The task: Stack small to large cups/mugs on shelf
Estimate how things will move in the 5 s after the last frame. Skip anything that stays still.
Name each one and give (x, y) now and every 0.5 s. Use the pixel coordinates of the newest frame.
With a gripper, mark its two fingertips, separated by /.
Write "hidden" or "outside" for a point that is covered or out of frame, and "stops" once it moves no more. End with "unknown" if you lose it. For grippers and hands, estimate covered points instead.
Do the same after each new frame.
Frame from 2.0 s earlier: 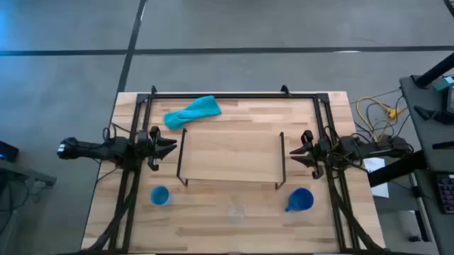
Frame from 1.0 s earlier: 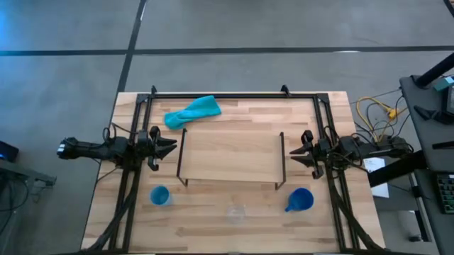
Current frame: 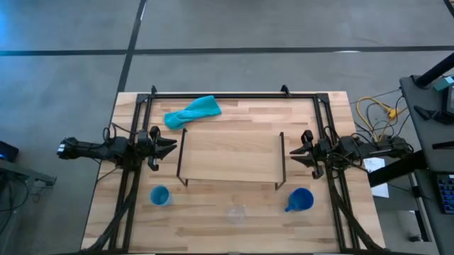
robot's left gripper: (177, 143)/(177, 147) (177, 143)/(177, 147) (177, 142)/(177, 146) (177, 142)/(177, 145) (169, 137)/(168, 140) (177, 142)/(177, 146) (179, 134)/(178, 139) (184, 131)/(184, 137) (190, 138)/(190, 143) (201, 148)/(200, 153) (193, 145)/(191, 150)
robot's right gripper: (291, 157)/(290, 153) (293, 155)/(291, 152) (300, 156)/(298, 154) (293, 157)/(292, 154) (270, 158)/(270, 156) (257, 165)/(257, 162) (248, 168)/(249, 165) (248, 175)/(248, 170) (261, 199)/(261, 194) (265, 216)/(264, 211) (249, 224)/(247, 216)

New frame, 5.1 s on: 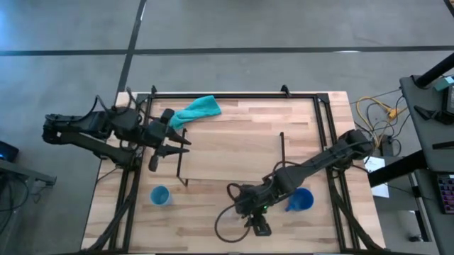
robot's right gripper: (244, 227)/(242, 219) (241, 228)/(238, 221) (239, 224)/(237, 218) (238, 221)/(235, 216) (236, 219)/(234, 214) (237, 218)/(235, 213) (237, 219)/(235, 214) (237, 219)/(235, 214) (237, 219)/(235, 214) (236, 218)/(236, 216) (235, 214)/(235, 214)

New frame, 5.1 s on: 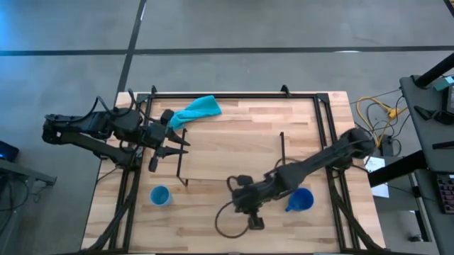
robot's left gripper: (189, 145)/(188, 151) (190, 146)/(189, 151) (191, 145)/(189, 150) (192, 145)/(191, 150) (192, 144)/(191, 149) (189, 146)/(187, 151) (180, 153)/(179, 158) stops
robot's right gripper: (236, 211)/(236, 211) (255, 175)/(255, 175) (264, 169)/(264, 169) (262, 166)/(262, 166) (262, 167)/(263, 164) (256, 163)/(257, 159) (270, 173)/(270, 169) (289, 198)/(290, 195) (290, 207)/(292, 204) (296, 207)/(298, 205) (297, 212)/(300, 210)

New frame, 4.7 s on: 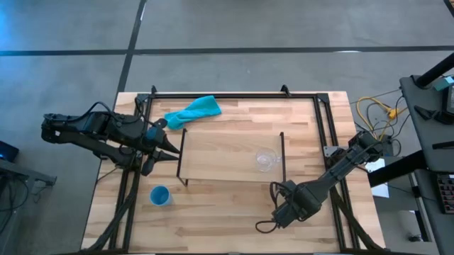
dark blue mug: hidden hidden hidden hidden (270, 210) (254, 195) (231, 170) (232, 150) (235, 153) stops
robot's left gripper: (180, 154)/(179, 158) (180, 154)/(179, 159) (180, 154)/(179, 158) (181, 153)/(180, 158) (182, 153)/(181, 158) (186, 154)/(185, 158) (187, 154)/(185, 159) (188, 154)/(187, 159) (191, 155)/(190, 160) (198, 157)/(197, 161) (200, 156)/(199, 160)
robot's right gripper: (298, 211)/(301, 209) (299, 211)/(302, 209) (296, 213)/(298, 210) (298, 210)/(299, 210) (287, 224)/(287, 224) (256, 196)/(256, 196) (242, 180)/(242, 180) (243, 156)/(243, 156) (249, 159)/(249, 159) (249, 155)/(249, 155) (246, 160)/(246, 160)

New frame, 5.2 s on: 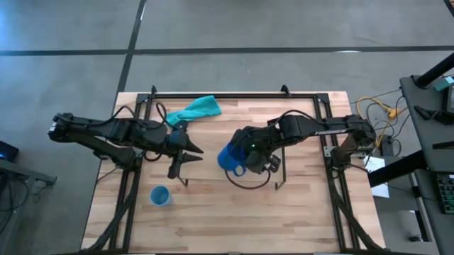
dark blue mug: (232, 157) (233, 158) (234, 159) (235, 159) (236, 159) (236, 157) (236, 152) (238, 147) (237, 149) (234, 148) (234, 151)
robot's left gripper: (204, 153)/(203, 158) (216, 159)/(215, 164) (221, 157)/(221, 162) (223, 159)/(224, 163) (224, 158)/(225, 162) (225, 158)/(225, 163) (226, 159)/(226, 163) (226, 156)/(226, 161) (222, 152)/(222, 157) (211, 144)/(211, 149) (186, 131)/(185, 136)

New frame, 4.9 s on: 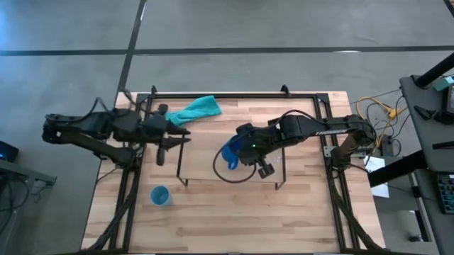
robot's left gripper: (190, 133)/(190, 138) (178, 127)/(178, 132) (167, 116)/(167, 122) (145, 108)/(144, 114) (141, 108)/(141, 114) stops

